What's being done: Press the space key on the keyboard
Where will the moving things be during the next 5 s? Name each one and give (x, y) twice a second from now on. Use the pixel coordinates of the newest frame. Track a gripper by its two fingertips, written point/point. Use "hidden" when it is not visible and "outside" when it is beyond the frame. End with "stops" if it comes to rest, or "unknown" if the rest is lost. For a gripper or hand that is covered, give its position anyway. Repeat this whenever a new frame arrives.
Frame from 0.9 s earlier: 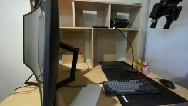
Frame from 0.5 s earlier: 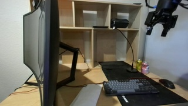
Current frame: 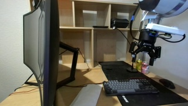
gripper: (150, 65)/(134, 62) (149, 72)/(132, 67) (150, 82)/(131, 77) (141, 91)/(124, 84) (135, 92)/(120, 85) (137, 92)/(122, 85) (138, 92)/(123, 86) (137, 92)/(123, 85) (137, 92)/(123, 85) (137, 94)/(124, 87) (136, 99)/(124, 90)

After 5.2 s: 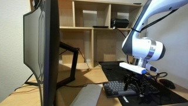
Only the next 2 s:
gripper: (138, 99)/(125, 91) (146, 101)/(131, 92) (145, 102)/(131, 92) outside/(131, 95) outside/(131, 95)

